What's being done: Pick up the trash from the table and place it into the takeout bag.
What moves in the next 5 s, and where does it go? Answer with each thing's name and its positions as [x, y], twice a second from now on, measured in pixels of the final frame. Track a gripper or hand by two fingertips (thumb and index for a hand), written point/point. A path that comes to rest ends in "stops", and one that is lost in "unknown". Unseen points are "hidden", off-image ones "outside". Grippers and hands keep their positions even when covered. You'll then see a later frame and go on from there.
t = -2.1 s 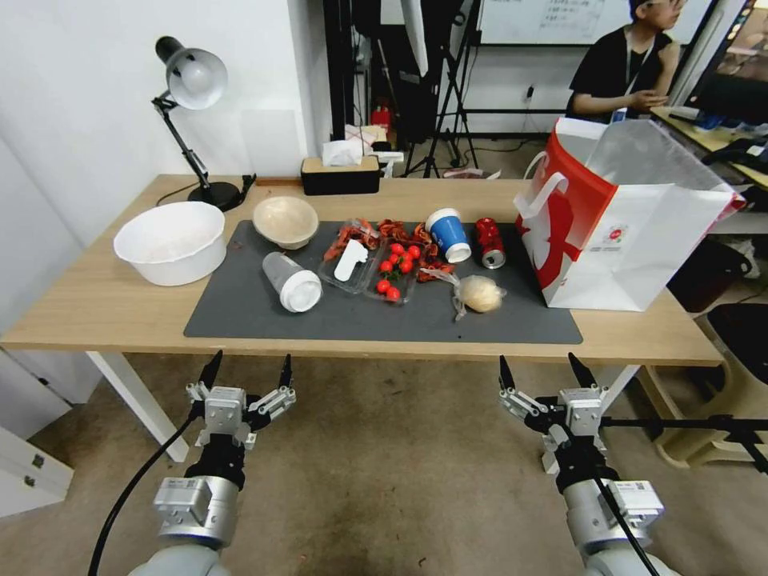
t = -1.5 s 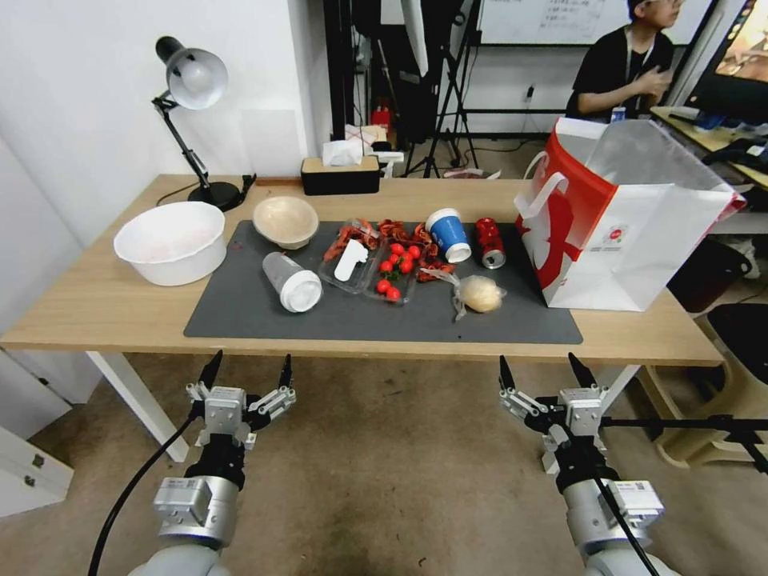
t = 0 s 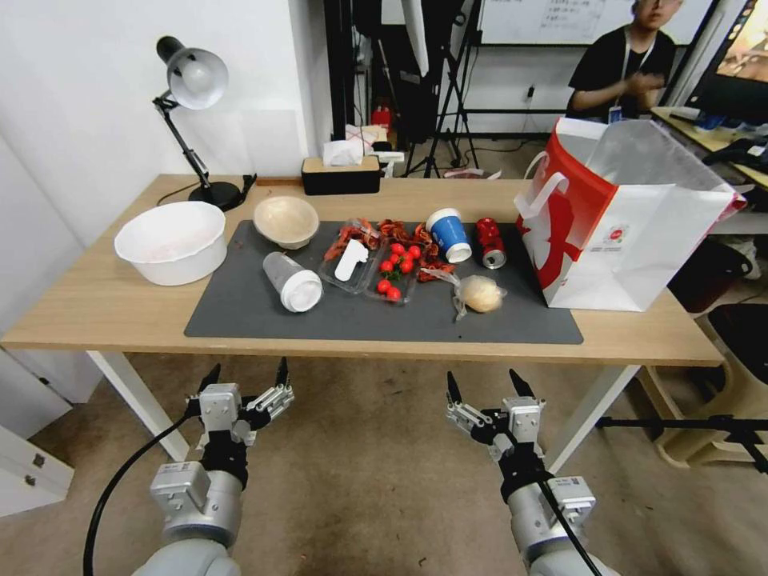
bun in clear plastic bag: [478, 294] [478, 294] [478, 294] [478, 294] [478, 294] [478, 294] [476, 292] [478, 283] [503, 219] [569, 142] [627, 122]
hand on the left: [648, 73]/[662, 78] [639, 74]/[654, 79] [629, 71]/[645, 77] [626, 63]/[642, 66] [628, 72]/[641, 76] [631, 95]/[641, 102] [649, 93]/[659, 101] [675, 84]/[684, 91] [692, 90]/[700, 96] [690, 88]/[698, 95] [673, 90]/[682, 97]
hand on the right: [655, 77]/[664, 76] [669, 58]/[679, 54] [677, 48]/[688, 43] [676, 50]/[687, 47] [672, 56]/[685, 55] [661, 77]/[672, 78] [653, 90]/[661, 95] [655, 89]/[664, 94] outside outside outside
robot's left gripper: [222, 366]/[285, 359] [223, 365]/[286, 362] [241, 358]/[303, 365] [245, 363]/[305, 368] [243, 364]/[303, 369] [240, 365]/[299, 369] [240, 365]/[299, 369] [241, 365]/[300, 368] [240, 366]/[299, 369] [228, 363]/[288, 364] [222, 362]/[282, 363]
robot's right gripper: [511, 369]/[451, 371] [520, 362]/[459, 364] [544, 313]/[483, 315] [538, 282]/[482, 285] [517, 275]/[468, 277] [507, 281]/[461, 280] [499, 291]/[459, 289] [487, 289]/[470, 288] [499, 237]/[493, 238] [582, 124]/[575, 124] [645, 121]/[639, 120]

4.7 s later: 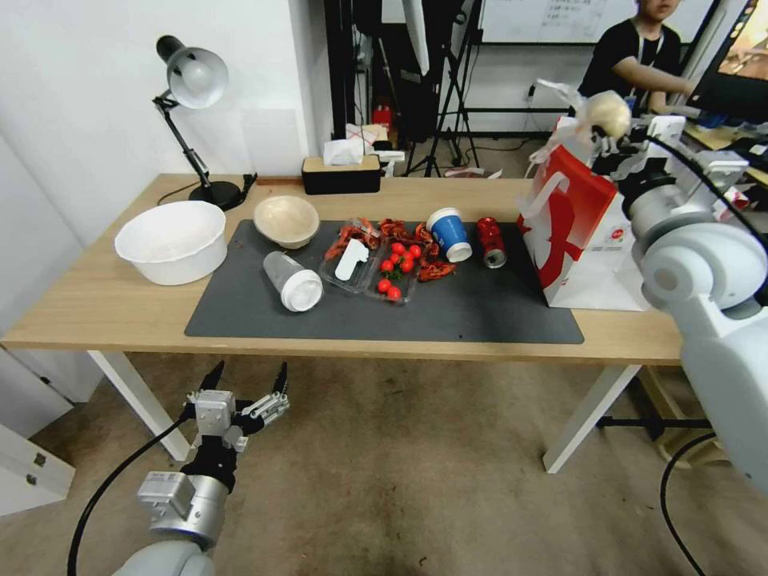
bun in clear plastic bag: [604, 116] [642, 126] [653, 128] hidden hidden hidden hidden hidden hidden hidden hidden
hand on the left: [690, 83]/[697, 90] [662, 95]/[672, 102] outside [665, 107]/[677, 114] outside outside outside outside outside outside outside
hand on the right: outside outside outside [656, 32]/[664, 23] [656, 42]/[666, 33] [657, 51]/[669, 44] [661, 58]/[674, 53] [665, 62]/[681, 59] stops
robot's right gripper: [613, 119]/[607, 119] [654, 129]/[643, 128] [687, 133]/[636, 128] [693, 138]/[623, 131] [655, 120]/[588, 115] [629, 178]/[558, 186] [587, 289]/[526, 289] [564, 350]/[506, 348] [562, 358]/[504, 356] [555, 346]/[498, 345] [541, 299]/[484, 302]

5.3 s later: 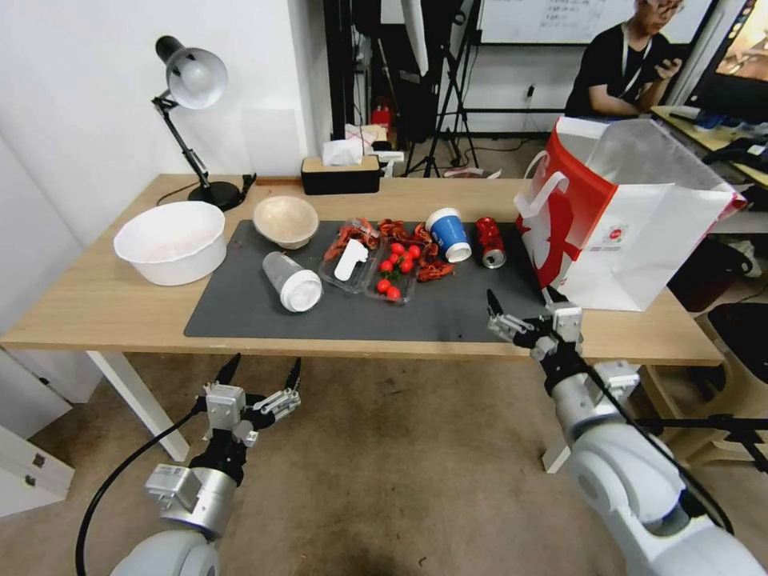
hand on the left: outside outside outside outside outside outside outside outside [654, 101]/[662, 108] [670, 96]/[678, 102] [690, 89]/[697, 95]
hand on the right: [666, 64]/[680, 61] [666, 65]/[682, 62] [665, 63]/[679, 61] [666, 60]/[679, 58] [666, 59]/[680, 57] [666, 57]/[682, 55] [669, 56]/[686, 58] [671, 64]/[685, 67] [678, 87]/[689, 89] outside outside
robot's right gripper: [548, 280]/[491, 285] [544, 264]/[489, 269] [538, 257]/[484, 262] [528, 249]/[476, 254] [526, 247]/[476, 252] [514, 235]/[467, 239] [513, 233]/[467, 235] [512, 233]/[466, 234] [514, 238]/[470, 237] [513, 245]/[469, 244] [514, 247]/[471, 246]

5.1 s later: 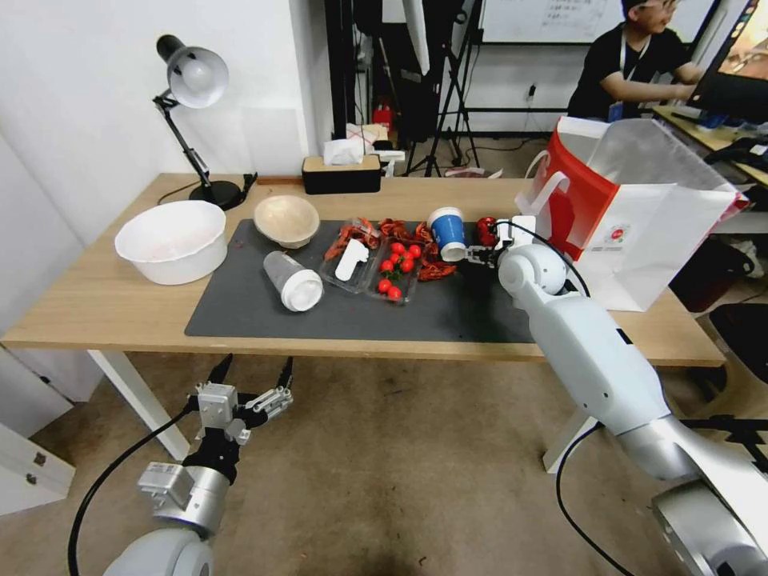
red soda can: [490, 242] [490, 242] [492, 240] [497, 229] [509, 227] [553, 163] [613, 96] [646, 94] hidden hidden hidden
robot's right gripper: [515, 248]/[471, 247] [509, 249]/[475, 248] [501, 251]/[479, 250] [506, 241]/[482, 241] [521, 242]/[496, 244] [536, 218]/[506, 223] [646, 90]/[607, 90] [682, 112]/[616, 111] [628, 123]/[559, 124] [594, 189]/[528, 189] [608, 257]/[544, 252]

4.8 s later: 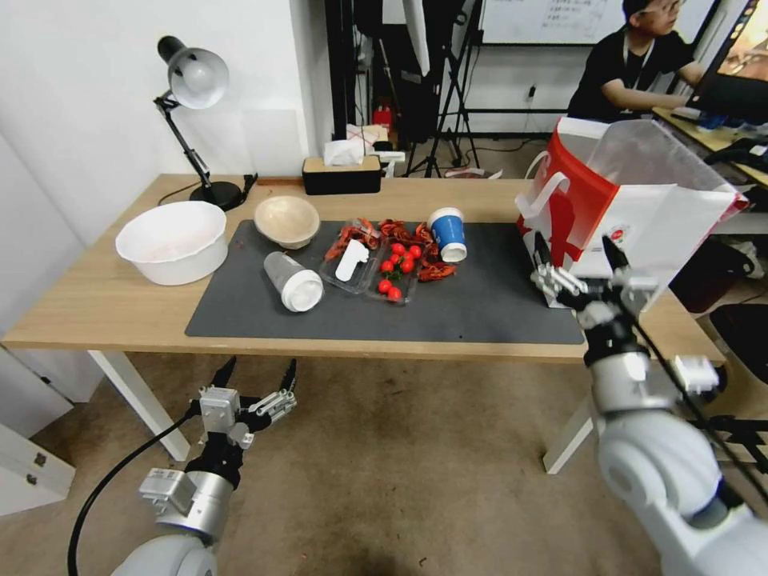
blue paper cup: [448, 233] [448, 233] [448, 233] [448, 233] [448, 233] [448, 233] [448, 233] [448, 233] [448, 233] [452, 223] [462, 180]
robot's right gripper: [607, 236]/[542, 233] [587, 310]/[527, 304] [572, 323]/[514, 318] [532, 297]/[479, 299] [510, 258]/[461, 261] [491, 232]/[445, 232] [482, 226]/[439, 227] [474, 230]/[432, 231] [470, 239]/[435, 240] [459, 242]/[447, 242] [466, 194]/[464, 194]

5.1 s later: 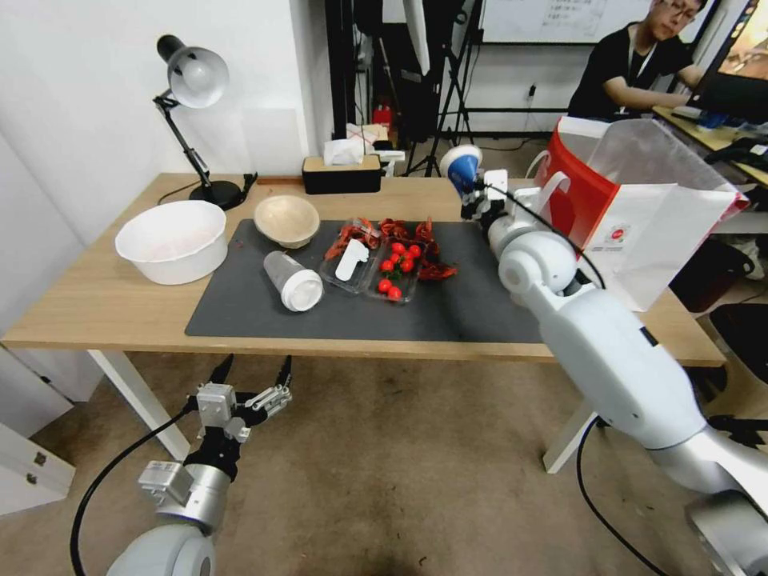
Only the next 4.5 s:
blue paper cup: [464, 172] [572, 113] [637, 78] hidden hidden hidden hidden hidden hidden hidden
robot's right gripper: [468, 185]/[466, 185] [579, 92]/[577, 92] [656, 111]/[634, 109] [663, 127]/[602, 121] [657, 131]/[589, 125] [623, 130]/[556, 128] [610, 187]/[543, 189] [596, 294]/[533, 291] [580, 349]/[519, 345] [569, 358]/[509, 354]

